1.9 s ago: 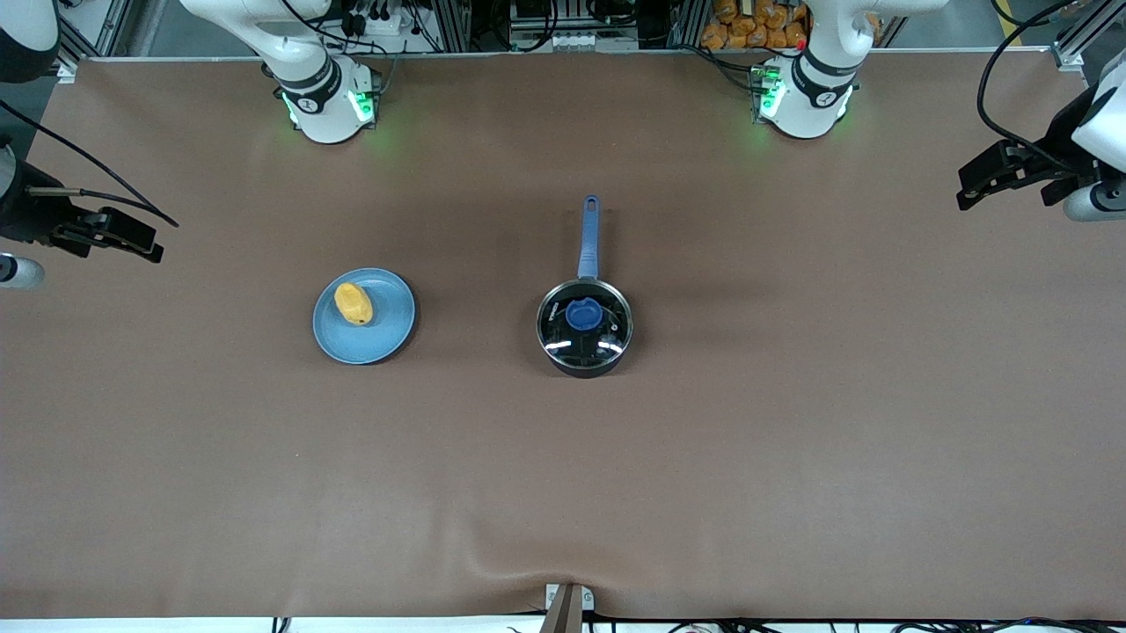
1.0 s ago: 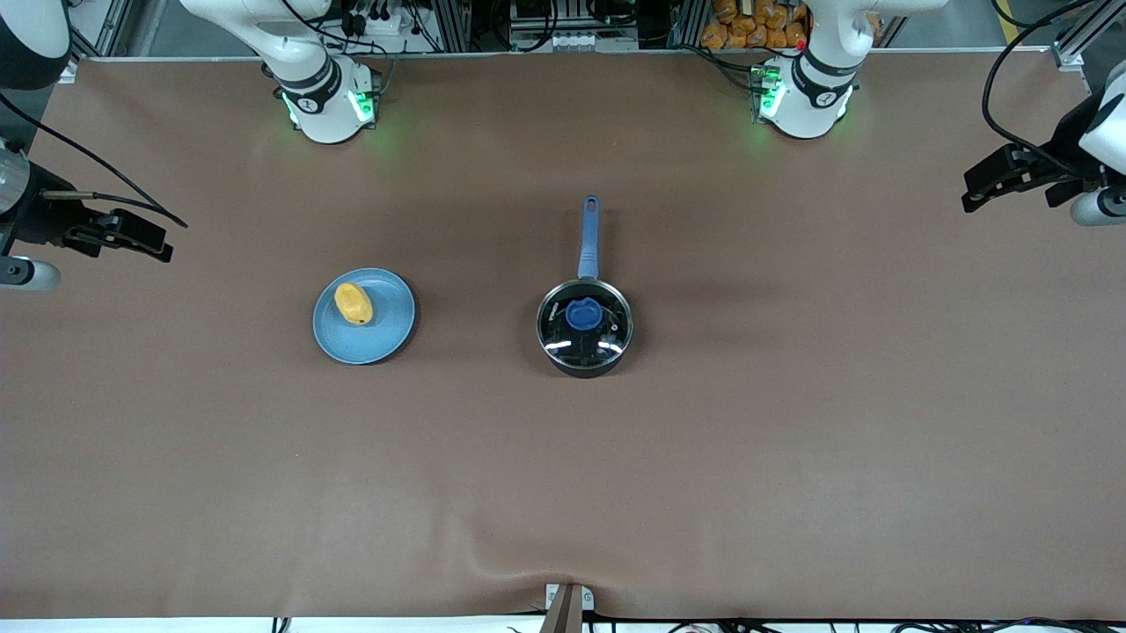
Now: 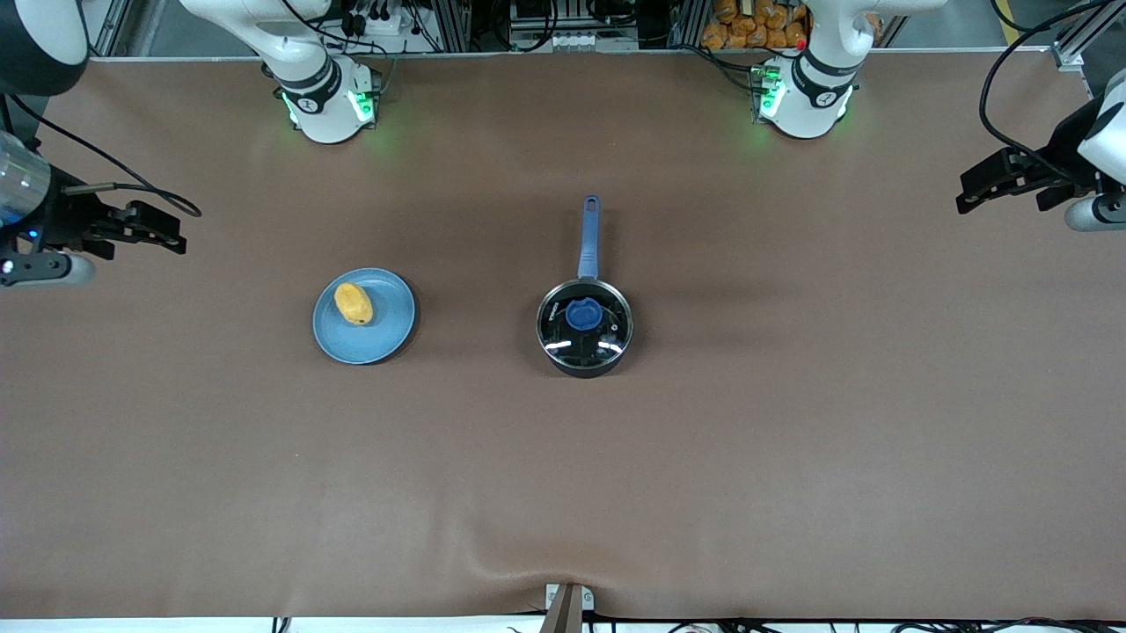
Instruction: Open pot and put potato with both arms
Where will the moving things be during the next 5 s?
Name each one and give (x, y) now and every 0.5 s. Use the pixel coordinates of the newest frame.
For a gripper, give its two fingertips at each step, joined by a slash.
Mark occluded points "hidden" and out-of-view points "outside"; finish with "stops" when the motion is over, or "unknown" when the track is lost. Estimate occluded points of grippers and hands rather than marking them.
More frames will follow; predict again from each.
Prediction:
yellow potato: (354, 304) (354, 304) (354, 304) (354, 304) (354, 304) (354, 304) (353, 305) (352, 307) (351, 308) (347, 309) (405, 284)
glass lid with blue knob: (584, 324) (584, 324) (584, 324) (584, 324) (584, 324) (584, 324) (584, 324) (584, 325) (627, 332) (739, 350) (823, 355)
robot's left gripper: (961, 208)/(1035, 205) (937, 226)/(1011, 225) (813, 273)/(878, 277) (618, 319)/(673, 308) (569, 332)/(617, 316) (564, 330)/(611, 313) (558, 325)/(603, 306) (564, 324)/(597, 309) (580, 319)/(612, 304) (704, 342)/(741, 329) (830, 356)/(863, 351)
robot's right gripper: (117, 253)/(183, 247) (167, 282)/(224, 257) (224, 299)/(274, 275) (297, 299)/(343, 275) (322, 306)/(364, 284) (330, 308)/(370, 288) (333, 312)/(373, 293) (329, 314)/(369, 296) (336, 313)/(359, 303) (333, 314)/(357, 305) (387, 283)/(415, 279)

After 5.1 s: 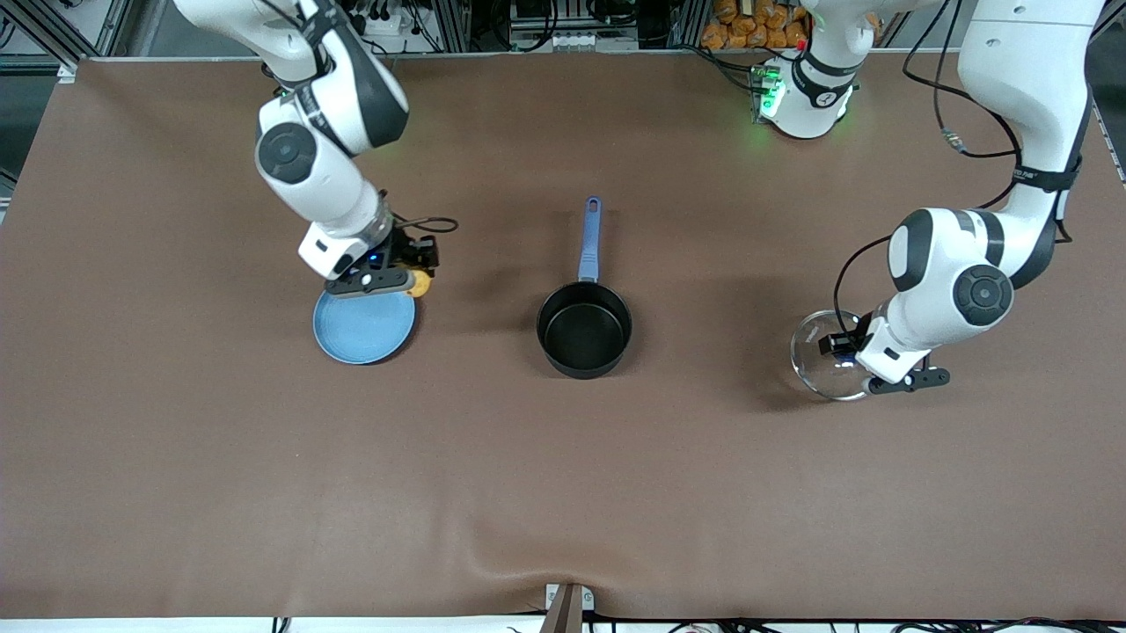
yellow potato: (415, 280) (489, 252) (568, 270) (580, 305) (577, 326) stops
robot's left gripper: (828, 352)/(861, 347) (823, 346)/(860, 342) (894, 359)/(952, 350) (953, 277)/(1026, 268) (959, 248)/(1034, 239) (939, 227)/(1012, 222) (937, 231)/(1010, 226) (937, 231)/(1010, 226) (940, 231)/(1014, 225) (939, 225)/(1012, 218) (934, 223)/(1007, 217)
robot's right gripper: (398, 278)/(427, 274) (467, 247)/(500, 245) (557, 265)/(588, 266) (568, 303)/(597, 304) (563, 324)/(591, 325) (569, 325)/(597, 325) (570, 327)/(598, 327) (569, 327)/(599, 327) (566, 328)/(604, 328) (557, 324)/(598, 327) (498, 298)/(547, 298)

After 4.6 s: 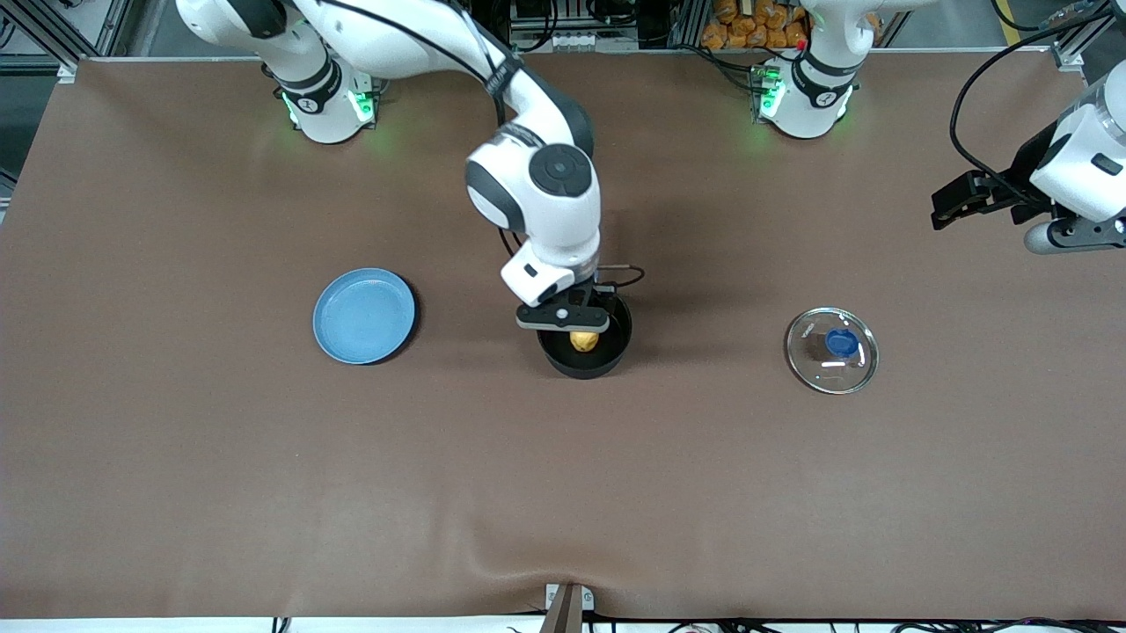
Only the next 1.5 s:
robot's right gripper: (549, 319)/(592, 322) (459, 285)/(511, 284) (277, 238)/(342, 230) (94, 220)/(170, 210)

